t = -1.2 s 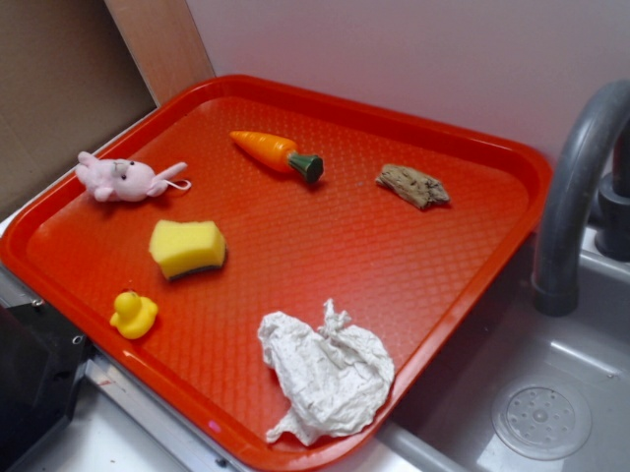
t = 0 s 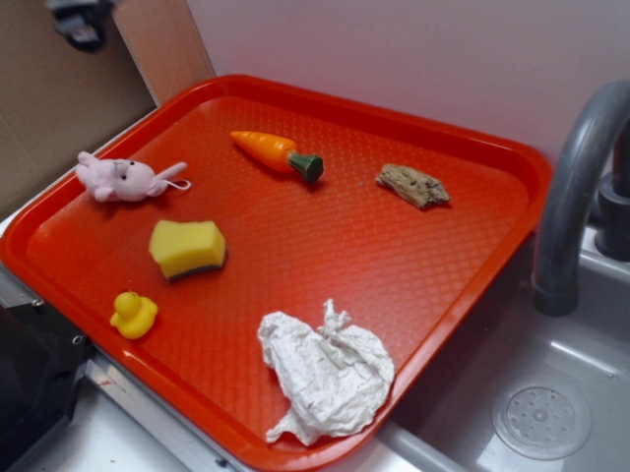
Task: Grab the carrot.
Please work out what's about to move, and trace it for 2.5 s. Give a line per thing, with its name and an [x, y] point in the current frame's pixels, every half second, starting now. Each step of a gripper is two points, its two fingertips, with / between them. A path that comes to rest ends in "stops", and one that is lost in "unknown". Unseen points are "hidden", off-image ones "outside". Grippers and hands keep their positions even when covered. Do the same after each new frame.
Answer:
orange toy carrot: [277, 154] [277, 154] [277, 155] [254, 129] [217, 83] [166, 60]
black robot gripper: [90, 45]/[134, 0] [184, 118]/[233, 65] [232, 177]/[280, 133] [226, 168]/[255, 130] [205, 134]/[214, 100] [185, 109]/[187, 77]

